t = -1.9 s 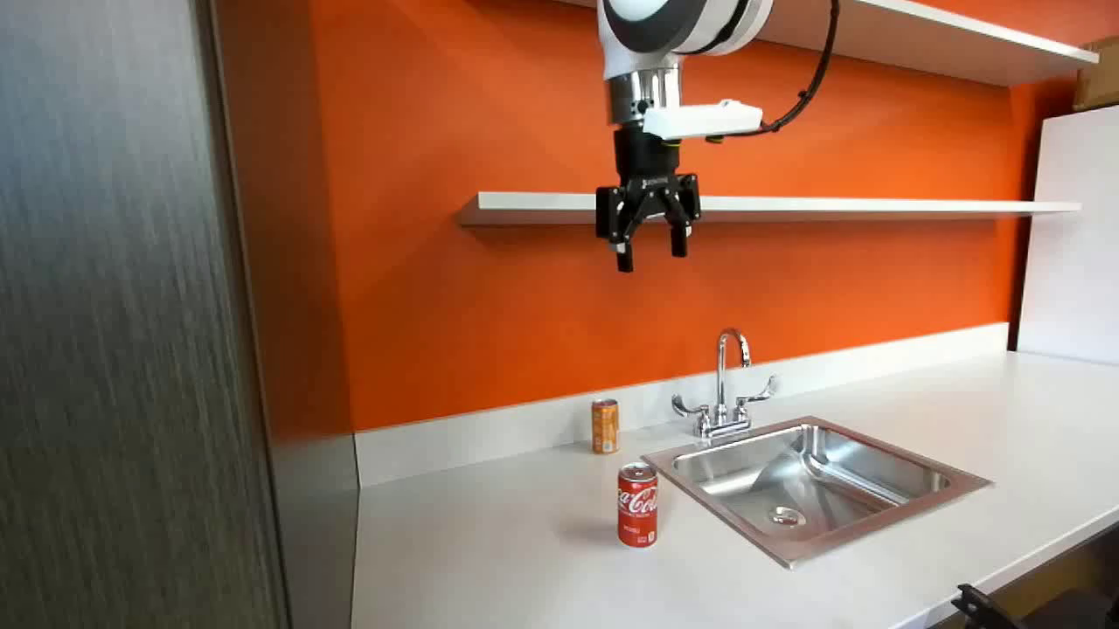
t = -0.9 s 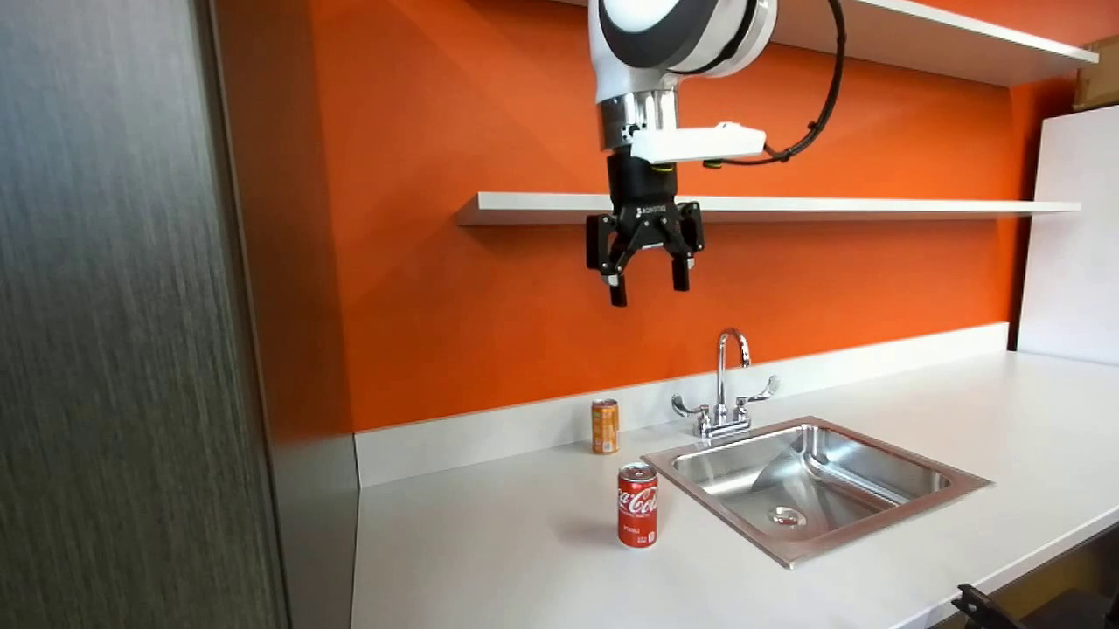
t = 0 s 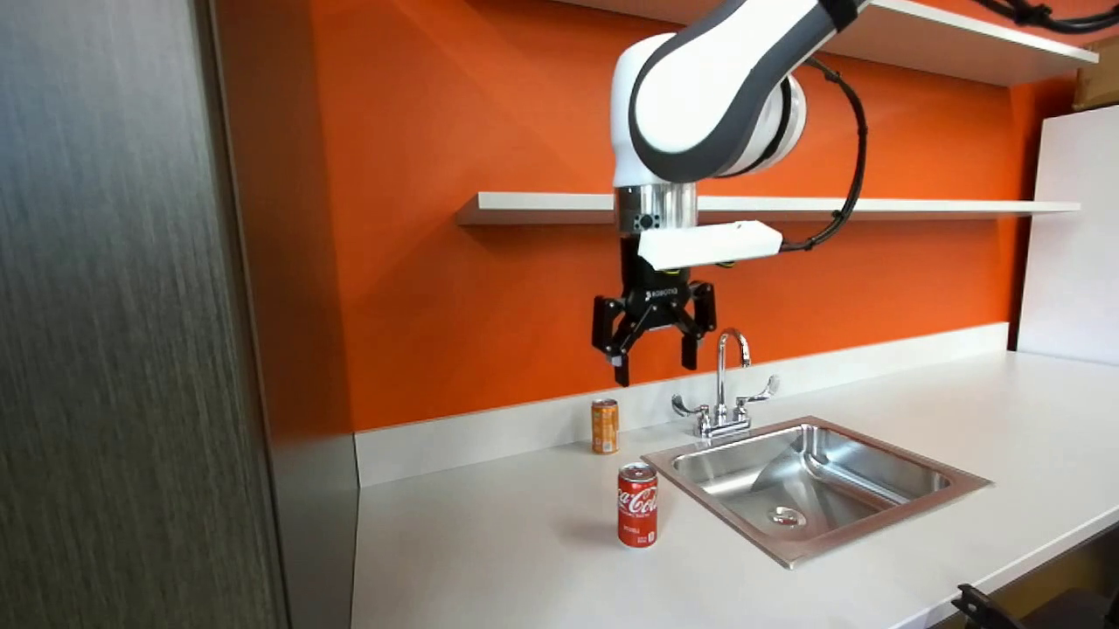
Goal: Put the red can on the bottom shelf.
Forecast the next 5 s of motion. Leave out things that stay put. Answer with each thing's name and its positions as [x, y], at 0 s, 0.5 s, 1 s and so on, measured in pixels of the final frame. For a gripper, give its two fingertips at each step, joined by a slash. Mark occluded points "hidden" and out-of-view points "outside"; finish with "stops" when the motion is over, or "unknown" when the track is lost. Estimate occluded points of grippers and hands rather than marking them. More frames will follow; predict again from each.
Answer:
gripper: [685, 367]/[626, 383] [710, 414]/[652, 431] [725, 457]/[668, 478] [725, 496]/[667, 518] [723, 524]/[666, 548] [717, 539]/[661, 565] [710, 533]/[655, 558] [695, 512]/[637, 531] [690, 507]/[628, 521] [678, 513]/[615, 524] [671, 504]/[611, 513]

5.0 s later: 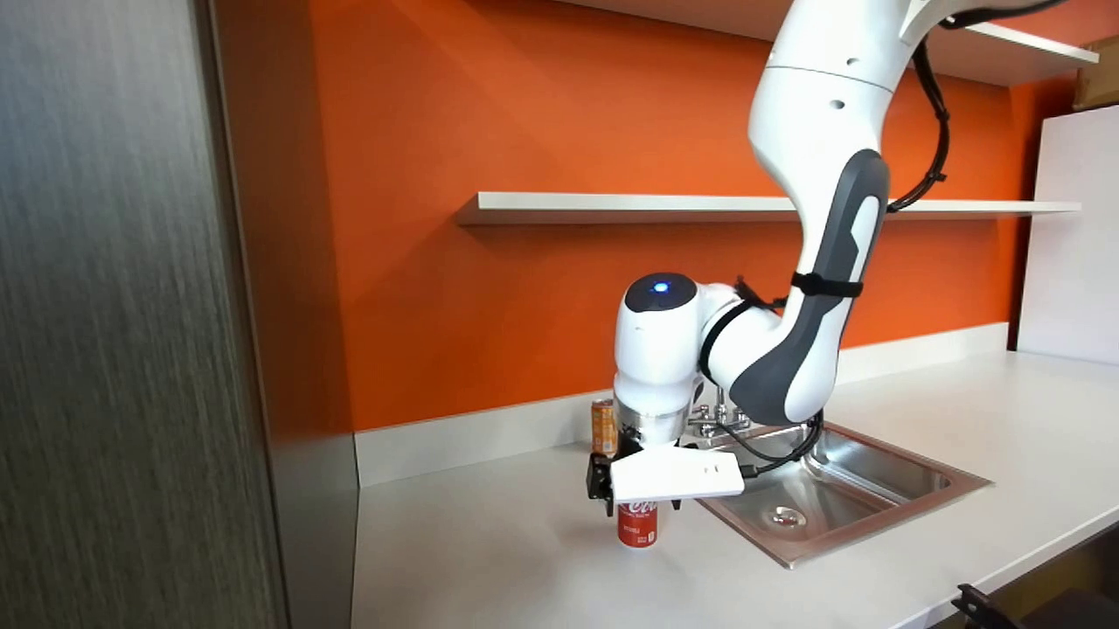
red Coca-Cola can: [636, 505] [636, 505] [633, 501] [633, 502] [638, 510] [640, 495] [648, 426] [650, 346] [644, 267] [629, 185] [605, 122]
gripper: [671, 504]/[611, 513] [665, 503]/[607, 513] [652, 506]/[613, 512] [652, 507]/[613, 512] [659, 515]/[619, 523] [659, 499]/[619, 507] [665, 431]/[625, 441] [674, 346]/[634, 357] [665, 267]/[624, 275] [652, 188]/[610, 193] [626, 119]/[586, 122]

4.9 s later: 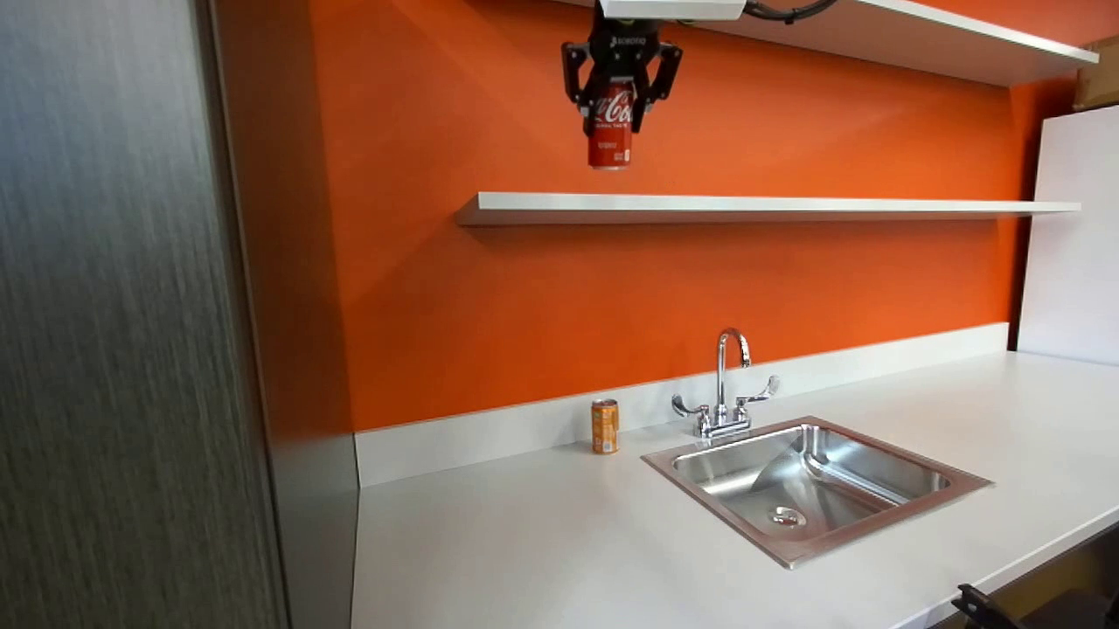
red Coca-Cola can: [610, 126] [589, 111] [568, 128] [558, 144] [556, 154] [554, 160] stops
gripper: [631, 130]/[591, 133] [609, 114]/[571, 117] [586, 130]/[551, 133] [576, 146]/[542, 149] [574, 157]/[541, 160] [571, 166]/[539, 170] [571, 170]/[539, 174] [578, 165]/[532, 171] [576, 162]/[529, 166] [575, 156]/[526, 158] [588, 146]/[536, 147]

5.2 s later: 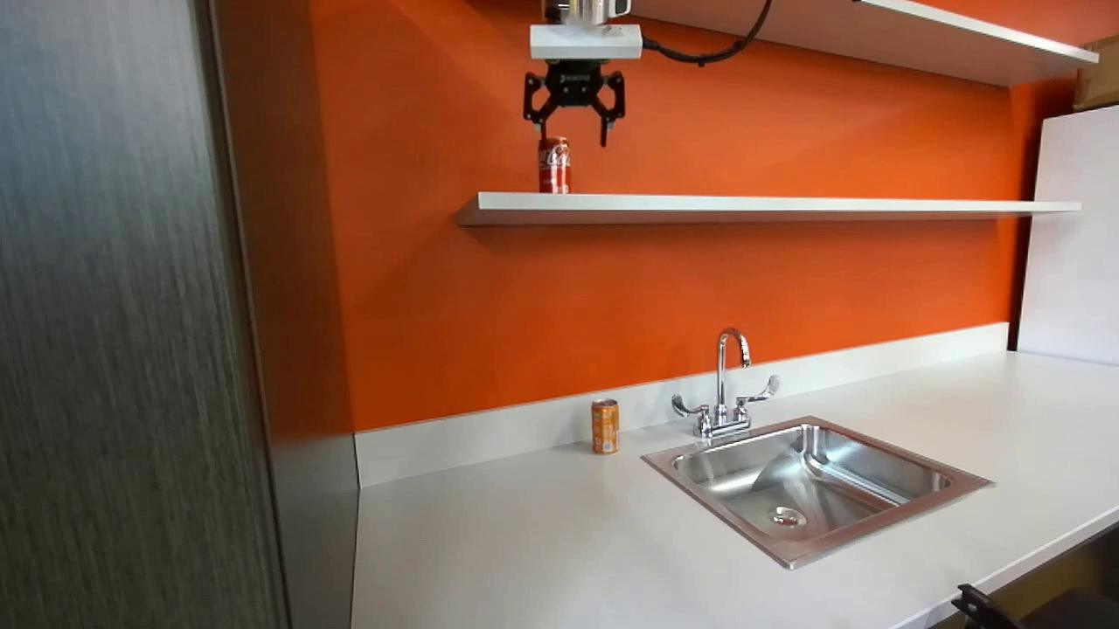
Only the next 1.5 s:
gripper: [600, 144]/[546, 147] [635, 157]/[577, 163] [666, 199]/[608, 210] [703, 256]/[655, 275]

